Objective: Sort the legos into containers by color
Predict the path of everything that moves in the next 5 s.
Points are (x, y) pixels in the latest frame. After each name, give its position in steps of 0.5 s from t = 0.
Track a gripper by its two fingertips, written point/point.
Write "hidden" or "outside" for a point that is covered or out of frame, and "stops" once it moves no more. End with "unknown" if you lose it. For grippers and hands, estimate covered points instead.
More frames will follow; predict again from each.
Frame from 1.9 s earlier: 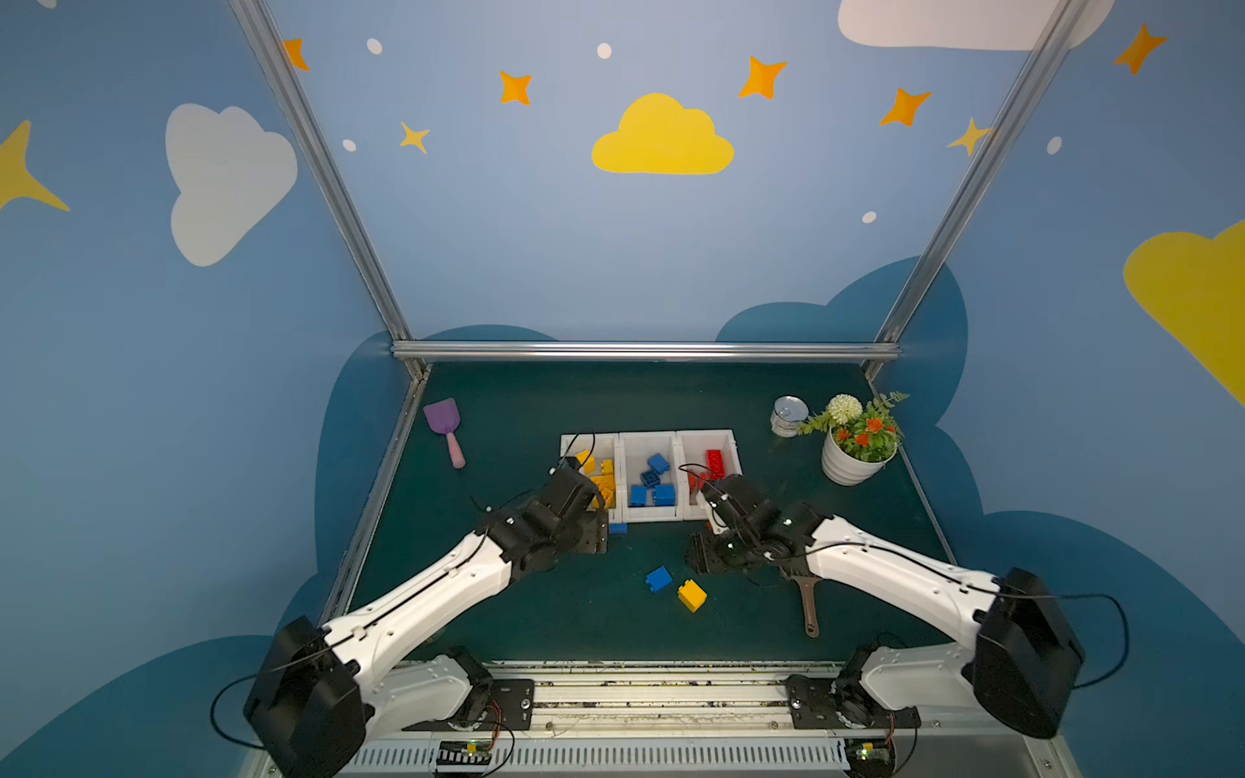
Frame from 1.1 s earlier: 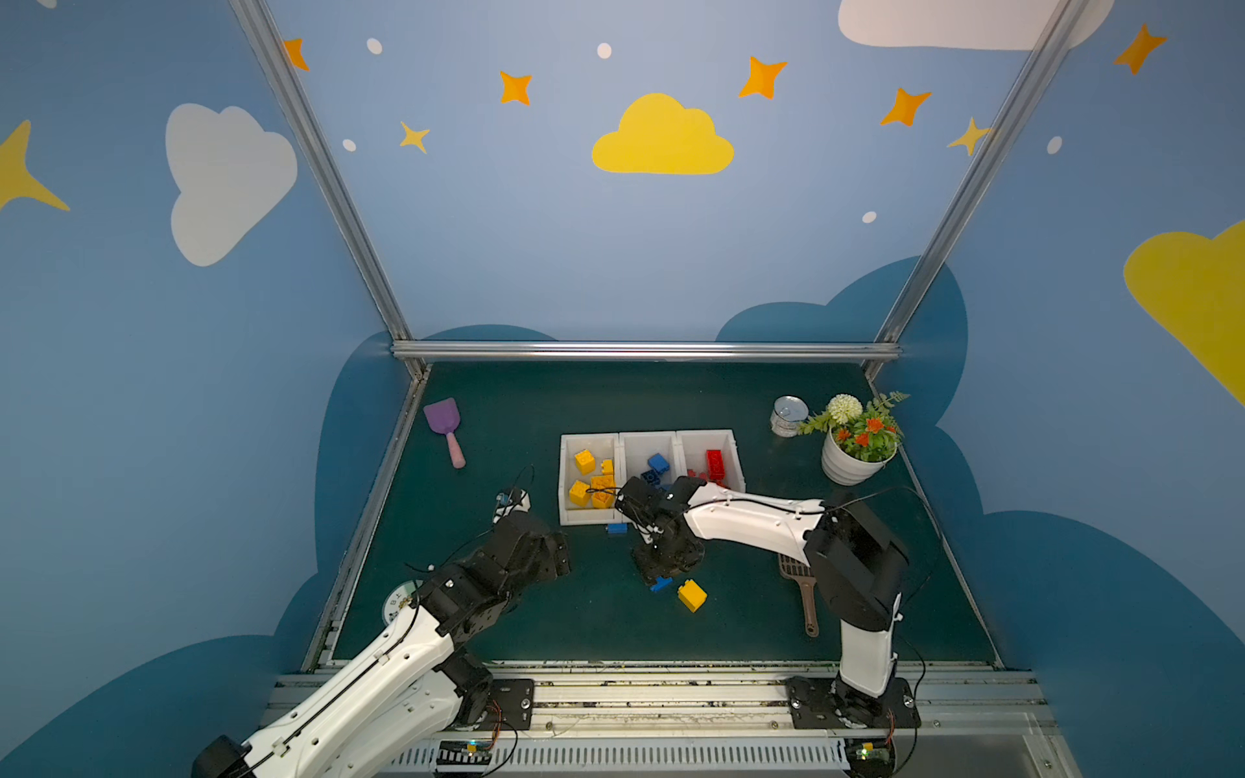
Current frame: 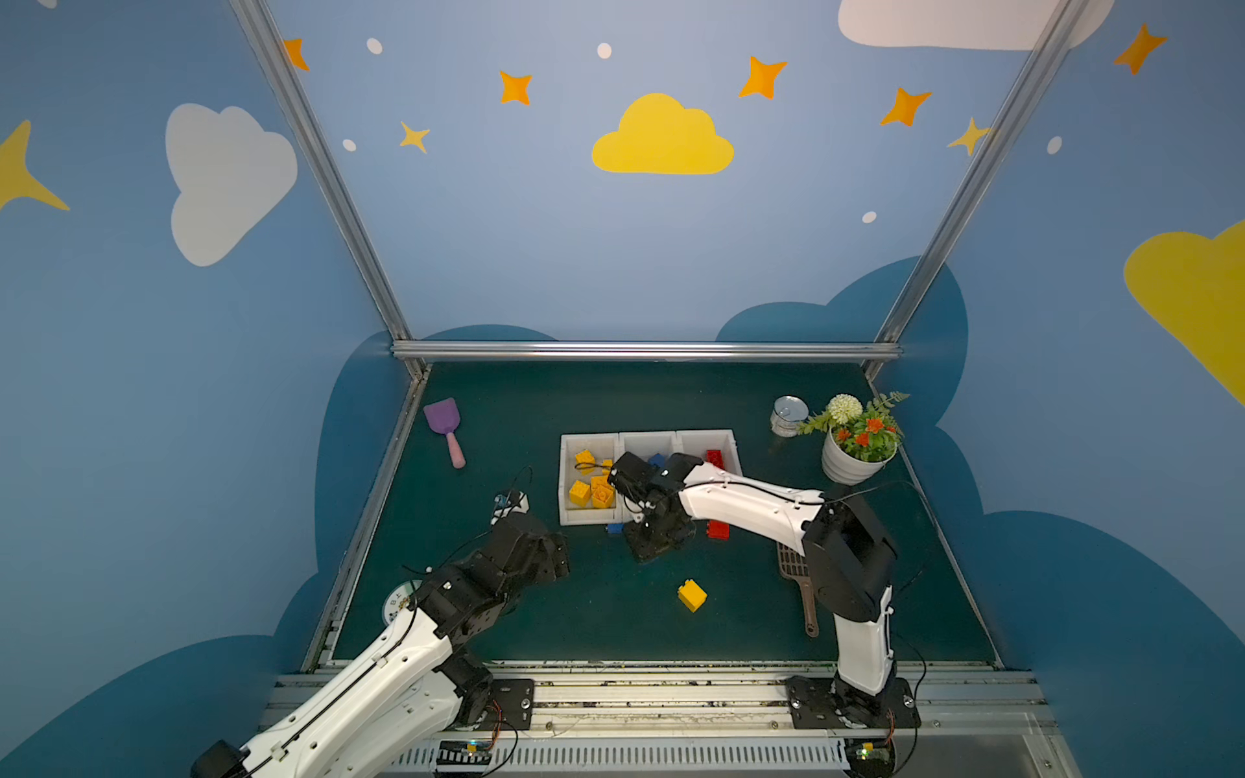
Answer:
robot's left gripper: (522, 550)/(565, 542) (520, 552)/(563, 543) (523, 556)/(565, 547) (525, 559)/(568, 550) (529, 559)/(571, 551) (545, 558)/(585, 555) (598, 551)/(638, 563) (671, 574)/(705, 600) (677, 587)/(705, 613) (685, 588)/(702, 603) (685, 588)/(701, 601)
robot's right gripper: (638, 558)/(655, 550) (637, 484)/(654, 479) (632, 473)/(651, 469) (634, 470)/(656, 466) (643, 469)/(666, 466) (709, 487)/(734, 489) (745, 527)/(771, 534) (746, 527)/(772, 535) stops

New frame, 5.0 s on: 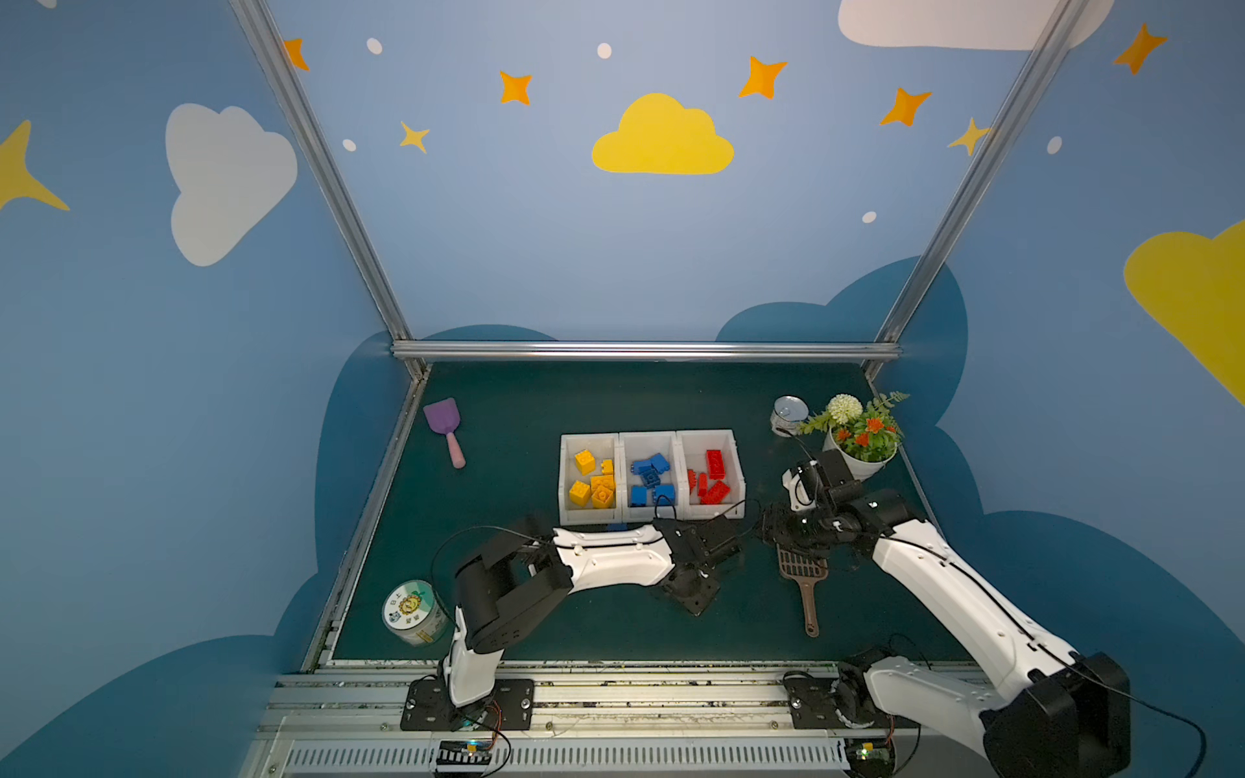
robot's left gripper: (685, 588)/(701, 601) (657, 525)/(675, 534) (580, 460)/(599, 462) (576, 460)/(603, 463) (563, 459)/(595, 461) (542, 491)/(576, 489) (529, 519)/(563, 514) (524, 529)/(559, 521) stops
robot's right gripper: (753, 533)/(779, 542) (754, 534)/(779, 544) (753, 534)/(779, 544) (755, 535)/(780, 545) (750, 536)/(775, 545) (733, 548)/(759, 555) (714, 534)/(742, 539) (703, 527)/(731, 532) (707, 530)/(726, 532) (710, 552)/(728, 553) (712, 516)/(731, 516)

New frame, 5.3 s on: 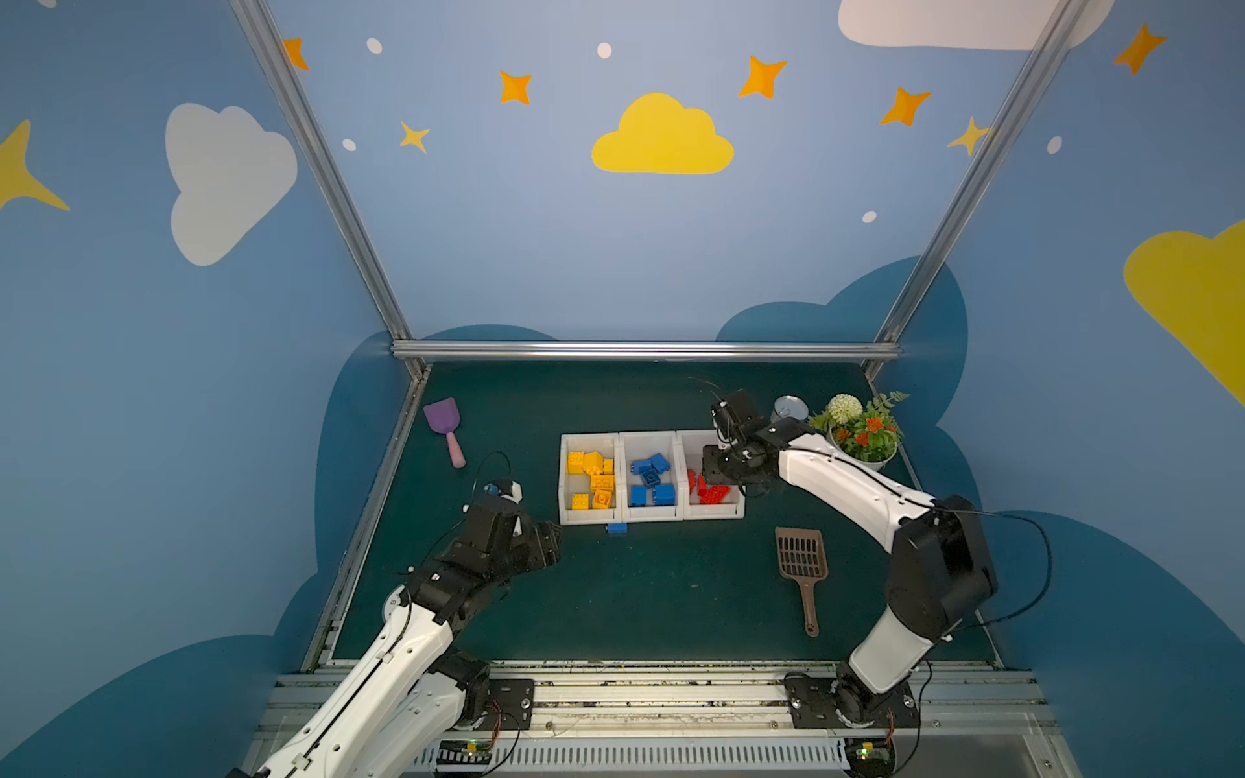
robot's left gripper: (526, 541)/(560, 533) (527, 542)/(560, 534) (528, 543)/(561, 535) (537, 544)/(570, 537) (570, 545)/(606, 546) (592, 532)/(627, 534) (594, 537)/(626, 538) (599, 532)/(628, 532) (601, 531)/(620, 531) (602, 537)/(619, 537) (597, 549)/(619, 550)
robot's right gripper: (705, 473)/(723, 473) (688, 459)/(713, 461) (694, 460)/(720, 463) (715, 477)/(742, 481) (747, 506)/(777, 511) (755, 510)/(785, 515) (759, 512)/(789, 518) stops

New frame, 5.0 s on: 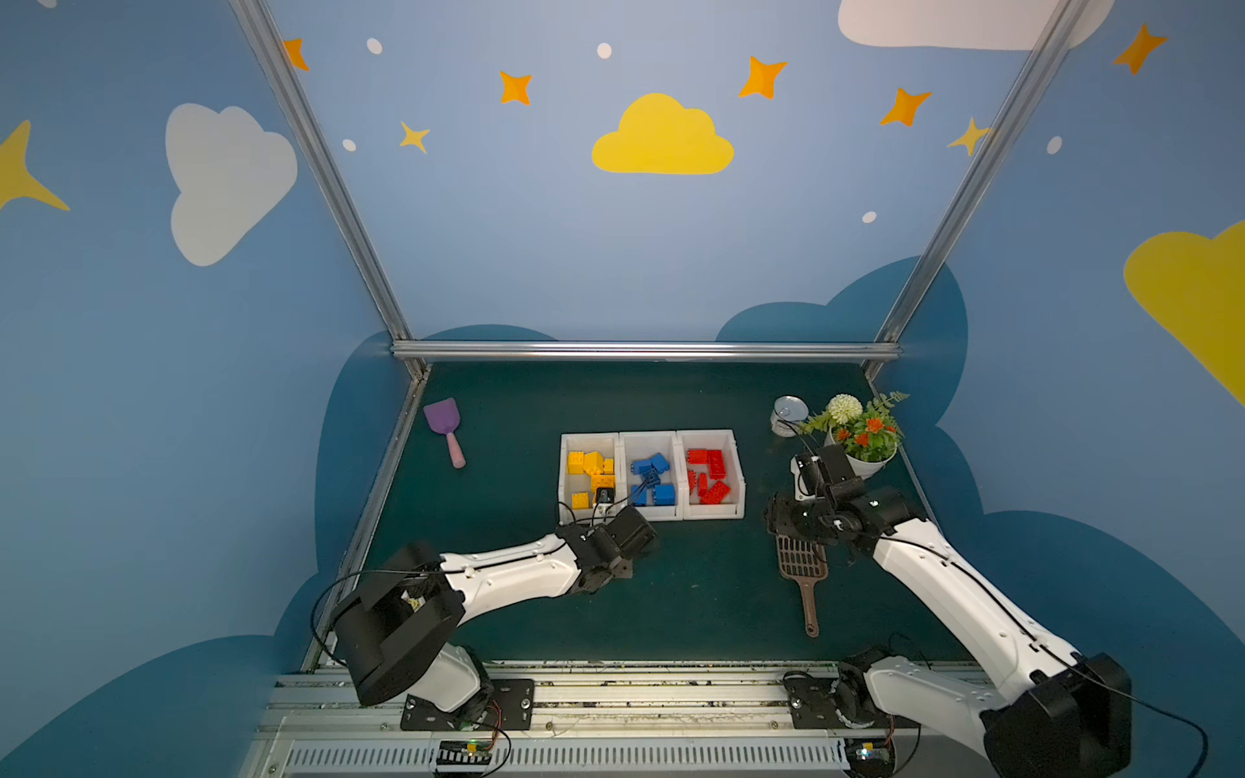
robot's left gripper: (596, 549)/(619, 550) (588, 538)/(618, 540) (598, 524)/(623, 527) (614, 537)/(632, 541) (633, 512)/(652, 517) (638, 463)/(661, 467) (613, 455)/(658, 461) (525, 456)/(576, 454) (454, 513)/(505, 502) (456, 483)/(503, 474) (473, 477)/(518, 474)
robot's right gripper: (764, 516)/(793, 523) (765, 518)/(794, 525) (768, 522)/(797, 531) (775, 519)/(803, 527) (775, 519)/(803, 527) (771, 516)/(799, 523) (768, 509)/(797, 517) (782, 498)/(814, 504) (782, 507)/(828, 506) (797, 479)/(843, 485) (795, 470)/(840, 477)

